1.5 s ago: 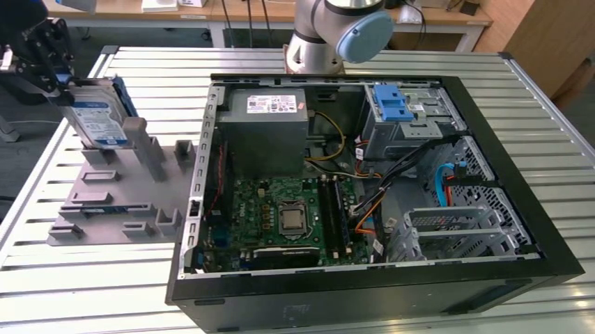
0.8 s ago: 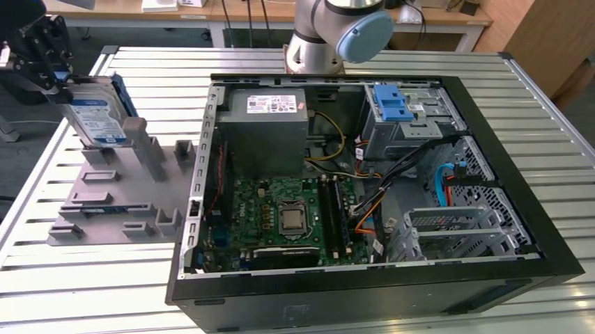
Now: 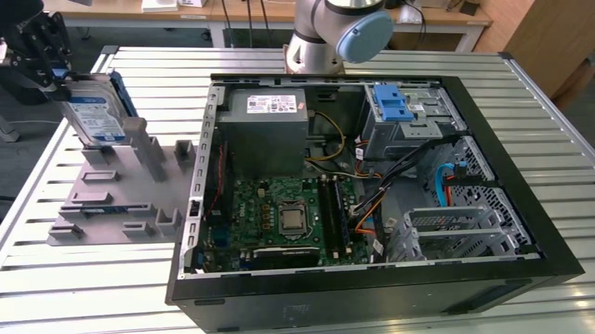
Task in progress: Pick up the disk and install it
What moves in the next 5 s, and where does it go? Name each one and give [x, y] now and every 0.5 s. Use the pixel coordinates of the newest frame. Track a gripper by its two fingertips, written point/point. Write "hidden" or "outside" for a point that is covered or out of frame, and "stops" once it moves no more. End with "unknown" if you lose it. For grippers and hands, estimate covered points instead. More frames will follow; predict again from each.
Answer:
hard disk in blue caddy: [99, 111] [98, 110] [97, 109] [96, 107] [96, 106] [95, 103] [93, 101] [92, 99] [91, 97] stops
black two-finger gripper: [60, 97]/[67, 88] [59, 96]/[66, 87] [58, 95]/[65, 85] [57, 93]/[64, 84] [56, 92]/[62, 83] [55, 90]/[61, 80] [53, 87]/[59, 78] [51, 85]/[58, 76] [50, 82]/[56, 73] [48, 80]/[55, 71] [46, 78]/[53, 69]

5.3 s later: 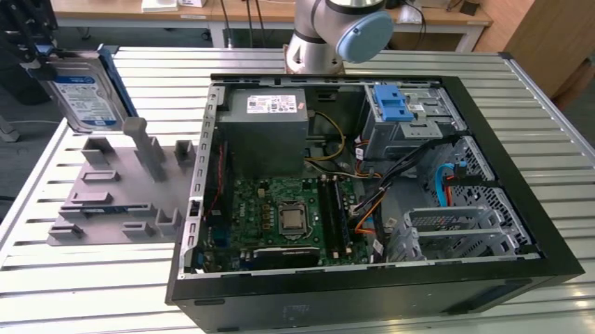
hard disk in blue caddy: [89, 92] [88, 89] [87, 87] [86, 84] [84, 82] [83, 79] [81, 76] [80, 74] [78, 71] [76, 69] [75, 66]
black two-finger gripper: [46, 77]/[52, 68] [44, 74]/[50, 65] [42, 72]/[48, 63] [40, 70]/[46, 60] [38, 66]/[45, 57] [36, 63]/[43, 54] [33, 60]/[41, 51] [31, 57]/[39, 48] [29, 54]/[36, 45] [27, 51]/[34, 42] [25, 48]/[32, 39]

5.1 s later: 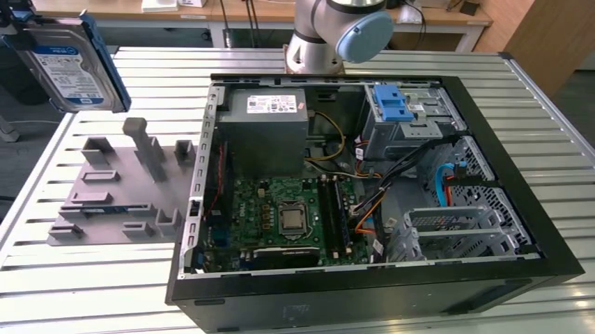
hard disk in blue caddy: [74, 66] [72, 62] [70, 59] [67, 54] [65, 49] [63, 45] [60, 41] [56, 34] [53, 28] [51, 26] [49, 23]
black two-finger gripper: [24, 47]/[32, 38] [22, 44]/[29, 34] [18, 39]/[26, 30] [14, 33]/[22, 25] [11, 27]/[18, 19] [8, 23]/[15, 15] [4, 17]/[11, 9] outside outside outside outside

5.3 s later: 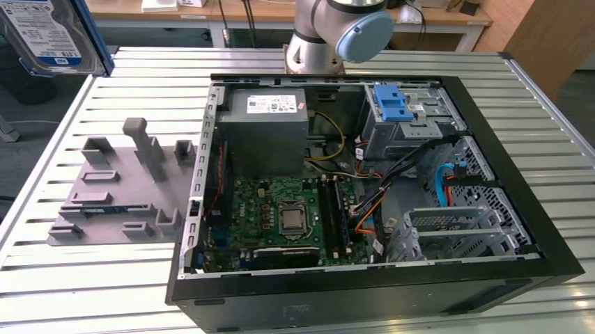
hard disk in blue caddy: [48, 21] [56, 21] [63, 21] [70, 21] [76, 22] [82, 22] [87, 22] [93, 22] [97, 24] [100, 27] [103, 29]

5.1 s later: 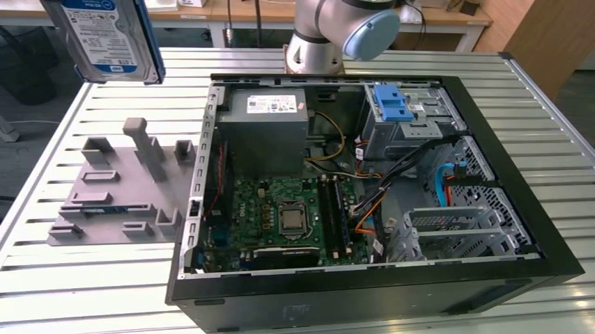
hard disk in blue caddy: [104, 30] [123, 31] [135, 34] [143, 37] [146, 41] [149, 45] [154, 49] [167, 51] [185, 52] [203, 52] [220, 53]
black two-finger gripper: outside [84, 0]/[89, 0] [89, 2]/[94, 0] [98, 6]/[103, 0] [100, 10]/[106, 3] [103, 14]/[108, 7] [108, 18]/[114, 10] [123, 20]/[128, 12] [144, 21]/[148, 13] [166, 23]/[169, 14] [185, 24]/[189, 16]

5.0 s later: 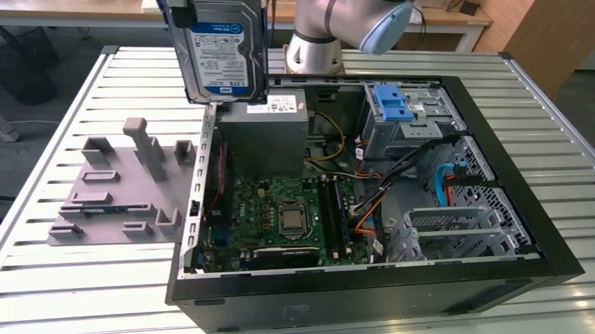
hard disk in blue caddy: [220, 53] [222, 63] [228, 70] [244, 72] [264, 73] [284, 74] [305, 75] [319, 78] [325, 80] [326, 82] [327, 84]
black two-finger gripper: [185, 24]/[189, 16] [186, 35]/[189, 26] [190, 42]/[194, 32] [209, 45]/[211, 36] [232, 46]/[234, 37] [254, 47]/[255, 38] [277, 49]/[278, 40] [293, 52]/[293, 43] [300, 55]/[300, 46] [300, 58]/[300, 48] [301, 60]/[301, 50]

